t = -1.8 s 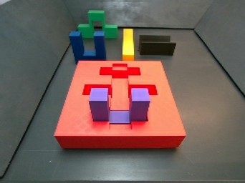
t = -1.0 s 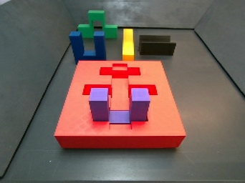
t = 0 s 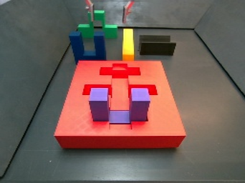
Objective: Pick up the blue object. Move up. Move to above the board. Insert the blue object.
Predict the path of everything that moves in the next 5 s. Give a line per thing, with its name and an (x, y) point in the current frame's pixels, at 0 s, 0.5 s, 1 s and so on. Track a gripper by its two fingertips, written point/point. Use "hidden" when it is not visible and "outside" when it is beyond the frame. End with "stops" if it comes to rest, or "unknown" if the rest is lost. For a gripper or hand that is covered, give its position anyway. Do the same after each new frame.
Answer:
blue U-shaped block: (89, 48) (89, 48) (89, 48) (89, 48) (89, 48) (89, 48) (90, 45) (90, 42) (90, 40) (85, 16) hidden
gripper: (123, 21)/(94, 20) (120, 28)/(92, 27) (118, 33)/(90, 31) (118, 38)/(90, 36) (115, 43)/(88, 41) (107, 43)/(95, 42) (108, 42)/(96, 42) (108, 42)/(96, 42) (109, 41)/(97, 40) (106, 6)/(91, 6) outside

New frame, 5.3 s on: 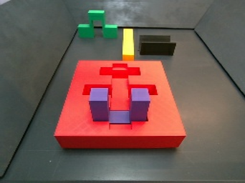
blue U-shaped block: hidden hidden (106, 3) (124, 10) (132, 23) (131, 38) (130, 48) (128, 52) (126, 53) (124, 53) (122, 52)
gripper: outside outside outside outside (165, 11)/(145, 10) (160, 26)/(142, 25) (154, 43)/(137, 42) (154, 46)/(137, 45) (148, 47)/(131, 46) (148, 46)/(131, 45) (146, 46)/(129, 45)

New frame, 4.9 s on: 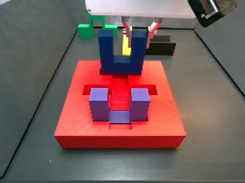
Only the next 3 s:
blue U-shaped block: (122, 52) (122, 53) (122, 53) (121, 53) (119, 54) (118, 55) (119, 62)
gripper: (146, 46)/(130, 45) (145, 46)/(129, 46) (146, 46)/(130, 46) (151, 46)/(135, 46) (143, 45)/(127, 46) (142, 47)/(126, 47) (141, 54)/(126, 54)

